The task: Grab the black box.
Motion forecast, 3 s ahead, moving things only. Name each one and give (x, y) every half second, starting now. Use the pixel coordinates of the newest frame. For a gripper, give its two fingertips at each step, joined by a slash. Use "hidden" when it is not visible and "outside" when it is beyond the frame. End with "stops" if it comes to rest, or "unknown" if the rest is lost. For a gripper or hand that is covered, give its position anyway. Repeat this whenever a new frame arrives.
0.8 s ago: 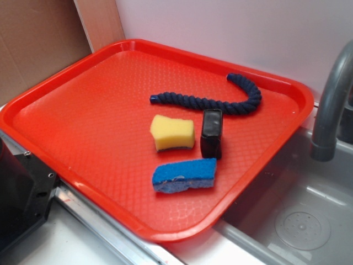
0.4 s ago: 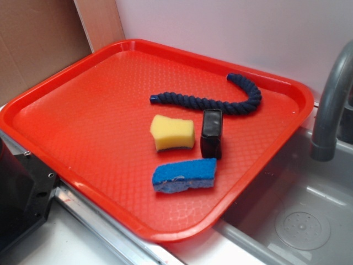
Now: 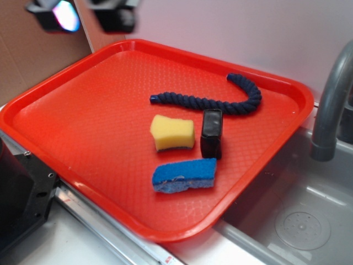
black box: (211, 134) (211, 134) (211, 134) (211, 134) (211, 134) (205, 111) (199, 87)
yellow sponge: (172, 134) (172, 134) (172, 134) (172, 134) (173, 134) (174, 130) (174, 125)
robot's right gripper: (73, 34)/(116, 35) (133, 61)/(185, 55) (147, 75)/(200, 70) (190, 115)/(242, 111) (196, 139)/(246, 140) (202, 137)/(239, 137) (175, 50)/(205, 48)

